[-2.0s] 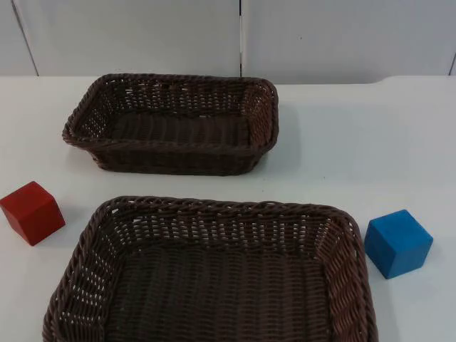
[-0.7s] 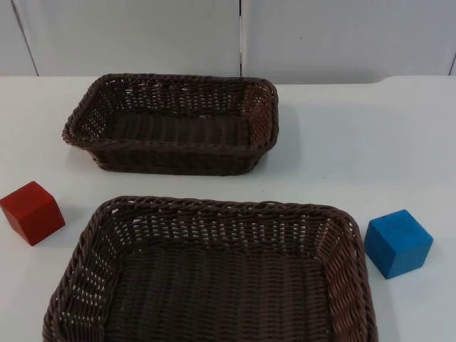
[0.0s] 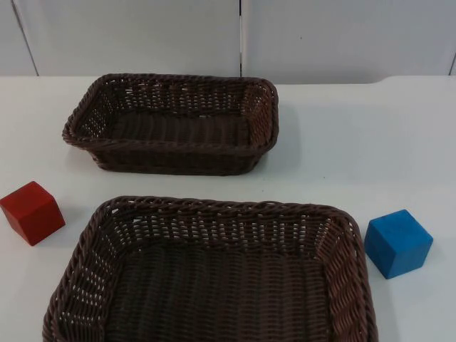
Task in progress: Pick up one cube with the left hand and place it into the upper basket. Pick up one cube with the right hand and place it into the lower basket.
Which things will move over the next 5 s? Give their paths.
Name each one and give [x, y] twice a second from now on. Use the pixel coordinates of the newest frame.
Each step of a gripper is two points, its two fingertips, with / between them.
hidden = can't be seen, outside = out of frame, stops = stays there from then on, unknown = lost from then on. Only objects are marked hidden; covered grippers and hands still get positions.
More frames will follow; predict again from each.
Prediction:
red cube: [32, 213] [32, 213] [32, 213] [32, 213] [32, 213] [32, 213] [33, 212] [33, 210] [33, 200] [41, 180] [79, 128]
robot's left gripper: outside outside outside outside/[73, 127] [11, 173]/[84, 151] [5, 220]/[74, 188] [7, 226]/[71, 192] [0, 234]/[63, 201] [15, 231]/[50, 213] [30, 198]/[66, 181] [67, 133]/[104, 122]

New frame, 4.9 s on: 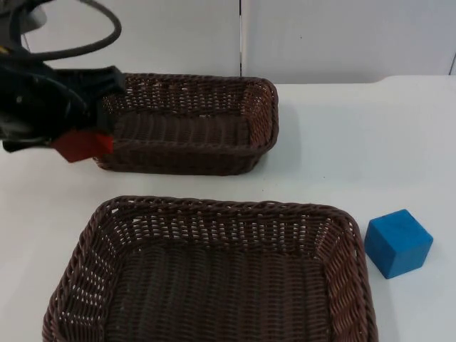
red cube: [79, 130] [77, 119] [76, 118] [93, 77] [122, 75] [149, 82] [158, 102] [160, 123] stops
robot's left gripper: [67, 142]/[104, 130] [67, 128]/[104, 119] [66, 127]/[104, 119] [83, 81]/[119, 74] [118, 63]/[151, 59] [143, 81]/[172, 79] [151, 114]/[179, 113] [151, 132]/[179, 131] [143, 94]/[195, 92] [128, 1]/outside outside

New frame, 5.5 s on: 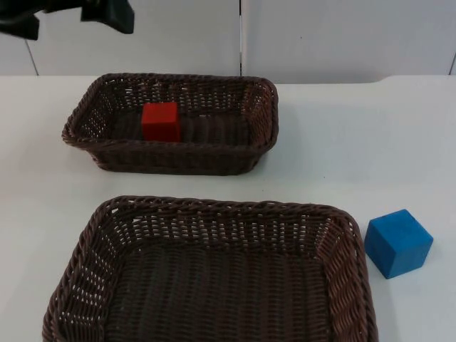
robot's left gripper: [41, 28]/[117, 23] outside outside outside outside stops

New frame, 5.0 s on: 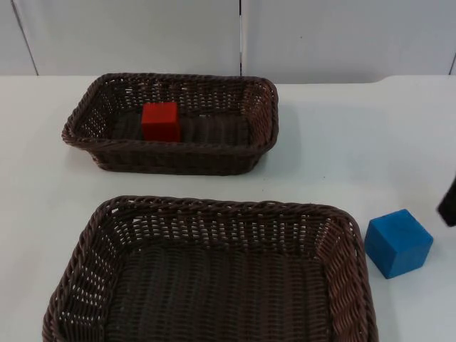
blue cube: [398, 243] [398, 243] [398, 243] [399, 238] [414, 198] [432, 149] [450, 100] [437, 101] [373, 152] [368, 159] [364, 149]
robot's right gripper: outside [399, 229]/[445, 198] [384, 253]/[431, 226] [390, 263]/[421, 245] [407, 218]/[434, 204] [449, 134]/outside outside [435, 124]/outside [374, 178]/[397, 151] [368, 188]/[391, 158] [360, 173]/[384, 144]

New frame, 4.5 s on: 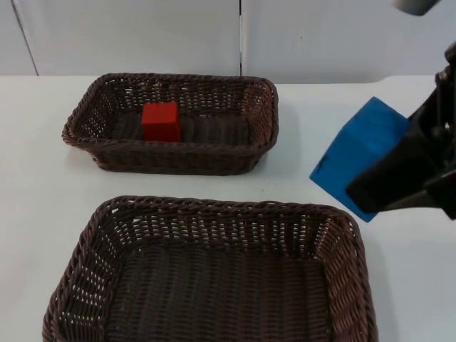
blue cube: [368, 159] [364, 149] [342, 148] [256, 203] [224, 248] [228, 280] stops
robot's right gripper: [368, 188]/[391, 158] [360, 173]/[384, 144] [349, 173]/[373, 145] [226, 227]/[251, 198] [219, 284]/[241, 256] [221, 305]/[246, 274] [207, 270]/[244, 231] [206, 134]/[251, 99] [222, 100]/[268, 65] [298, 125]/[339, 81] [372, 149]/[405, 97]

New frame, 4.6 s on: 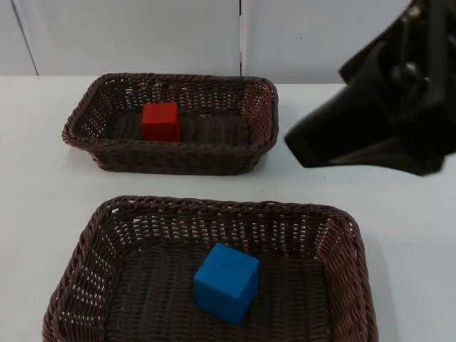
robot's right gripper: [309, 129]/[348, 84] [389, 157]/[421, 102] outside outside outside outside outside outside outside stops

